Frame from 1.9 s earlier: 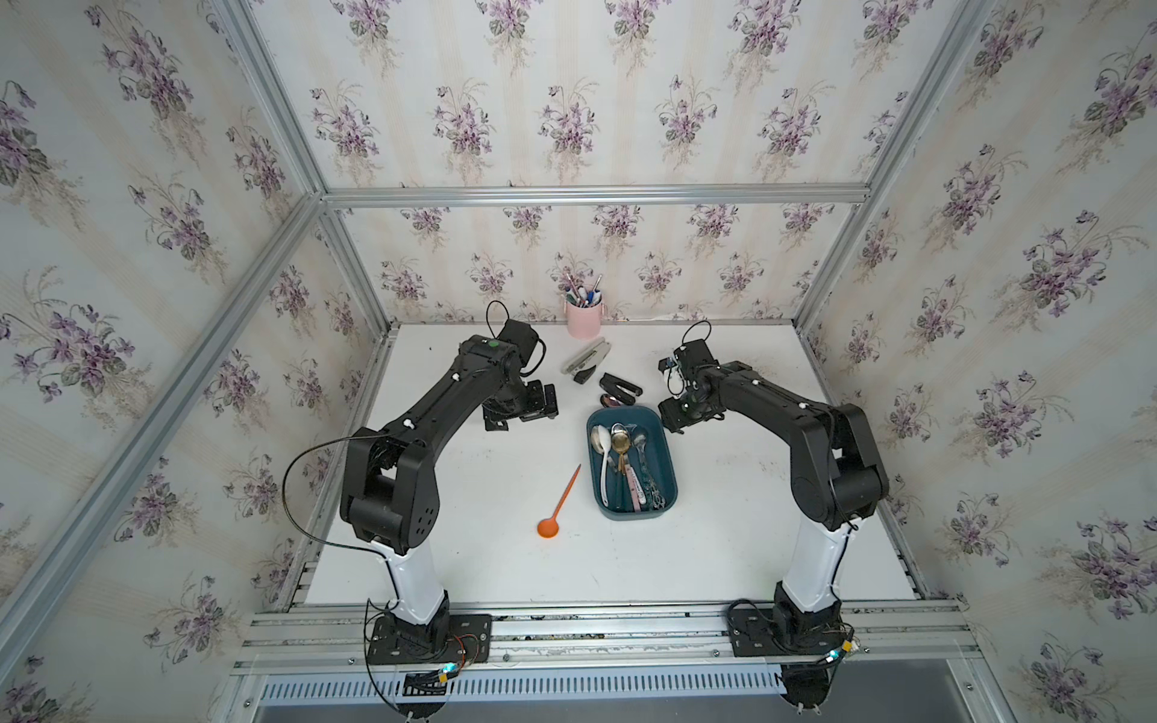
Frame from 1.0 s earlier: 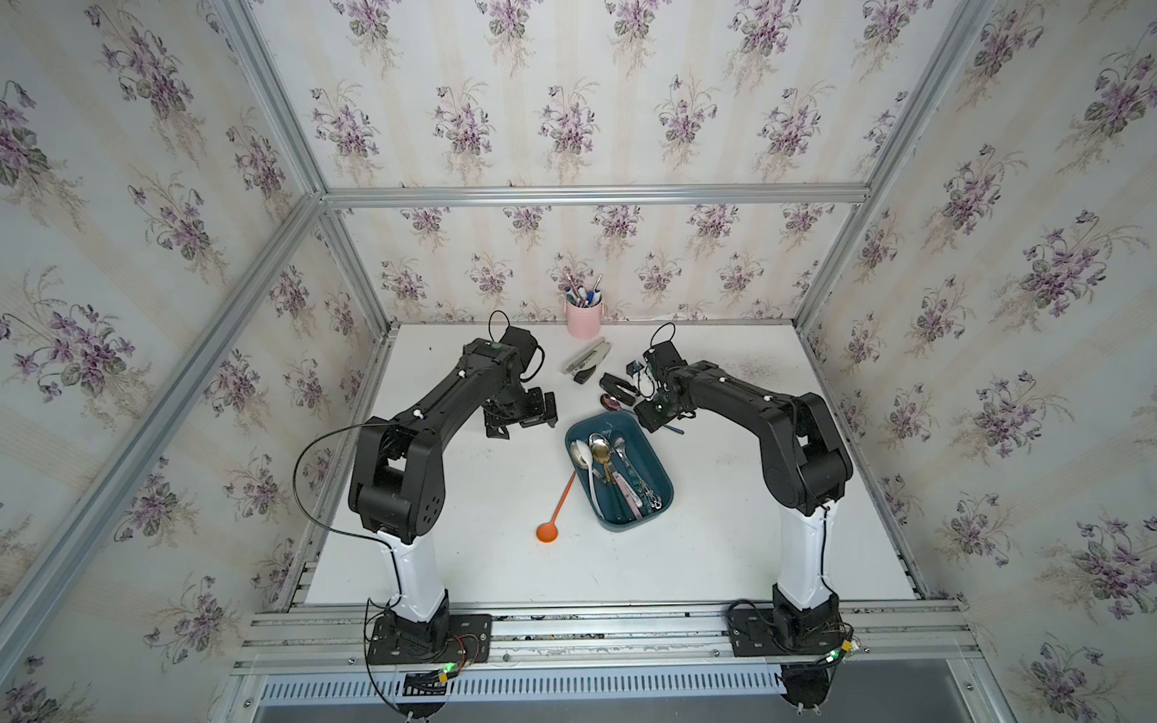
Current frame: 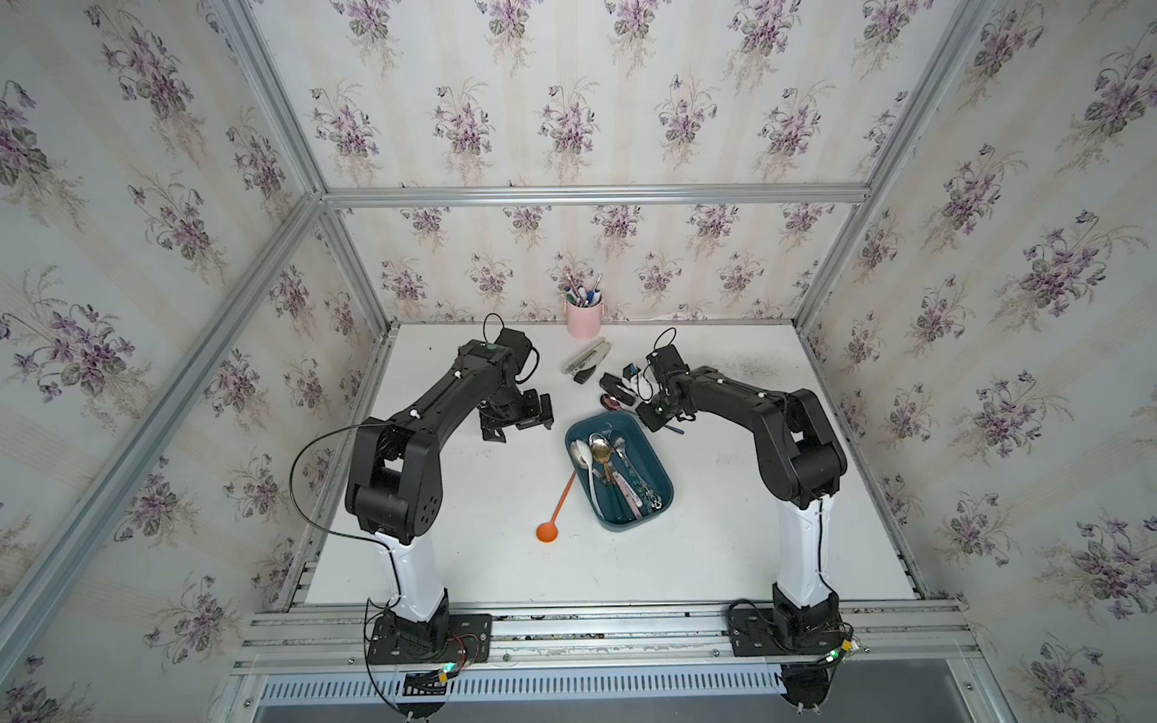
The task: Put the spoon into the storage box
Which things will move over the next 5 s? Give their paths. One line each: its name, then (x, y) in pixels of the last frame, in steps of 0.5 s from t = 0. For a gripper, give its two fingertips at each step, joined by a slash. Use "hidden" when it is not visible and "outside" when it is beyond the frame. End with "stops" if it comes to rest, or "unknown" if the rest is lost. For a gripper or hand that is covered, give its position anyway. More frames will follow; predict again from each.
copper spoon with dark handle: (640, 414) (638, 414) (643, 414) (649, 410) (642, 420) (615, 454) (616, 464) stops
robot's left gripper: (507, 439)/(550, 427) (509, 440)/(551, 427) (510, 441)/(552, 428) (510, 442)/(551, 428) (509, 446)/(551, 433) (507, 438)/(550, 429) (500, 455)/(545, 449) (514, 485)/(554, 459) (540, 505)/(560, 463) (560, 514)/(571, 470) (556, 521)/(566, 477)
robot's right gripper: (643, 422)/(648, 419) (645, 425)/(646, 424) (650, 426)/(650, 425) (653, 420)/(654, 420) (656, 409)/(657, 409) (624, 460)/(625, 459) (623, 472)/(624, 472) (615, 471)/(629, 464) (619, 456)/(637, 447) (640, 472)/(656, 460) (636, 472)/(652, 460)

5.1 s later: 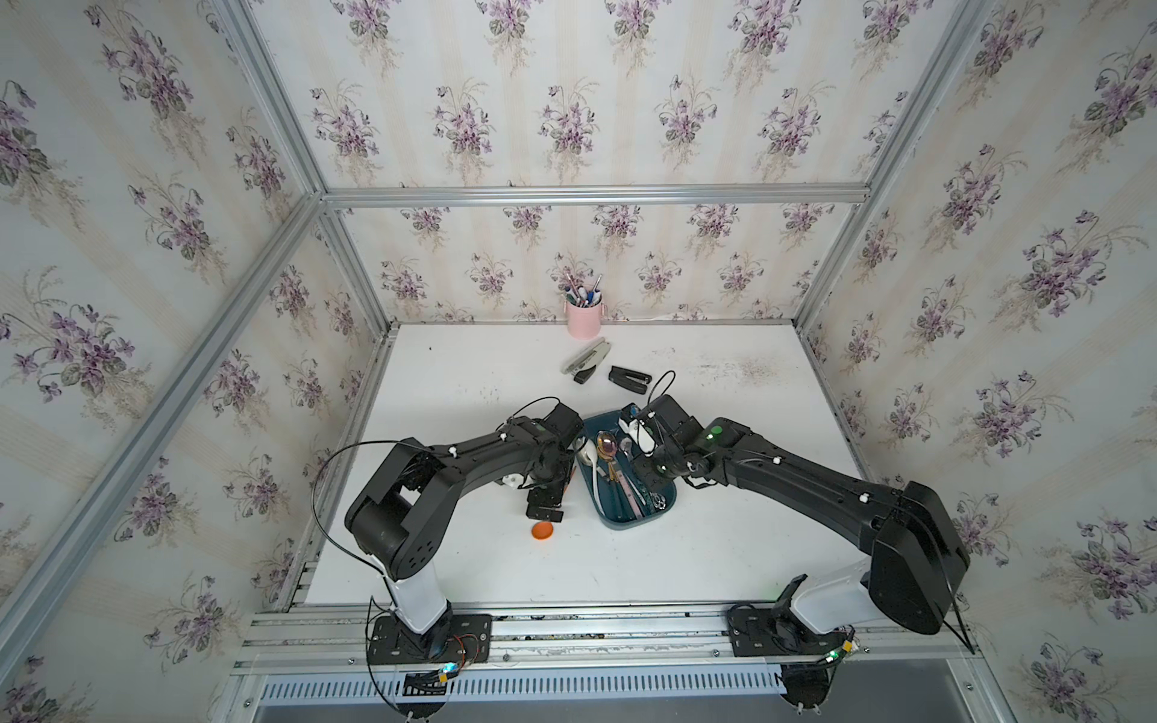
orange spoon: (553, 508) (545, 502) (538, 496) (532, 492) (532, 492) (532, 492) (532, 492) (532, 492) (530, 488) (534, 479) (558, 471)
robot's left gripper: (555, 521)/(565, 477) (548, 519)/(560, 480) (542, 503)/(559, 479) (525, 488)/(547, 476) (511, 472)/(544, 452) (528, 503)/(548, 464) (543, 496)/(551, 464) (541, 500)/(546, 484) (539, 497)/(542, 491) (541, 491)/(543, 489) (550, 463)/(553, 462)
robot's right gripper: (635, 473)/(651, 461) (634, 472)/(650, 460) (631, 469)/(647, 457) (626, 462)/(642, 451) (624, 460)/(640, 450) (626, 464)/(642, 453) (627, 464)/(642, 452) (626, 464)/(641, 452) (628, 462)/(643, 450) (627, 459)/(642, 447) (638, 445)/(655, 436)

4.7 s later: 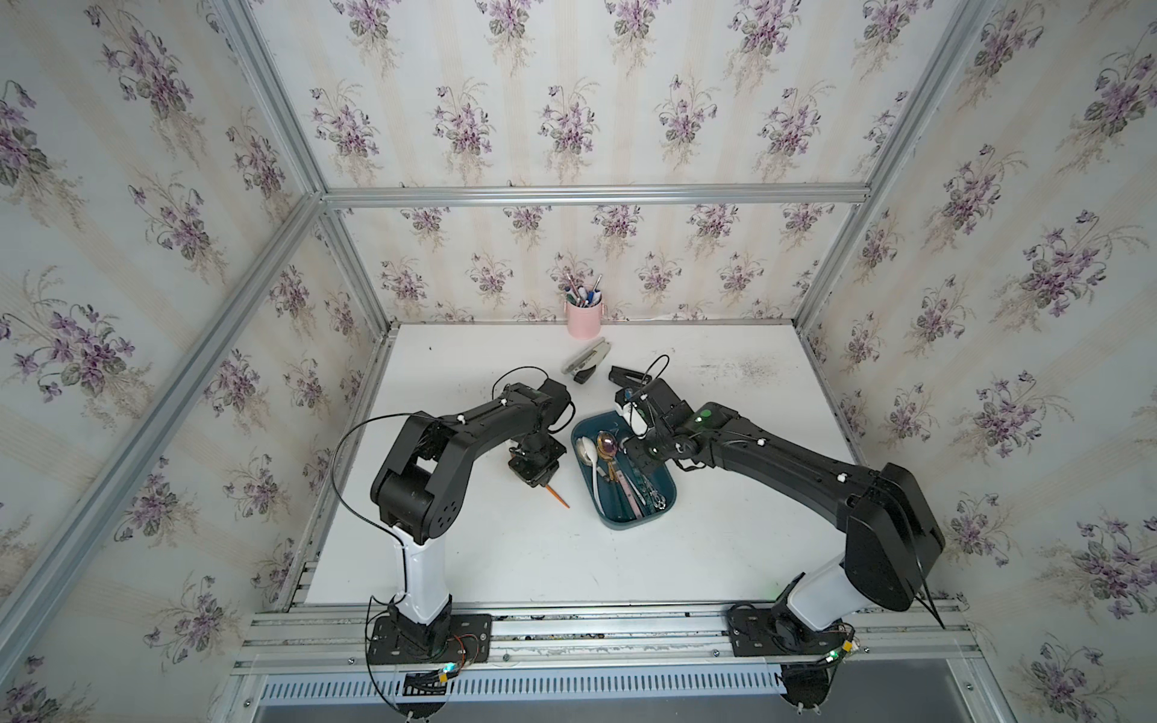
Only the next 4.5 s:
teal storage box: (624, 470) (624, 470) (624, 470) (624, 470) (624, 470) (624, 470) (604, 472) (589, 472) stops
orange spoon: (537, 477) (572, 466) (604, 462) (617, 476) (618, 477) (616, 474) (602, 472) (589, 474) stops
copper spoon with dark handle: (620, 466) (620, 466) (620, 466) (620, 466) (620, 466) (620, 466) (606, 466) (595, 466) stops
robot's left gripper: (543, 484)/(546, 482) (564, 457)/(566, 455) (605, 461)/(608, 460) (626, 484)/(629, 483) (617, 490)/(635, 482) (582, 445)/(622, 429) (512, 419)/(557, 404) (501, 425)/(545, 417) (463, 408)/(508, 407) (419, 426)/(466, 424)
robot's right gripper: (629, 455)/(646, 444) (641, 445)/(658, 438) (661, 444)/(679, 442) (668, 453)/(686, 453) (661, 462)/(679, 461) (654, 471)/(672, 471) (624, 496)/(641, 496) (615, 470)/(634, 469) (683, 399)/(707, 399) (730, 399)/(773, 403)

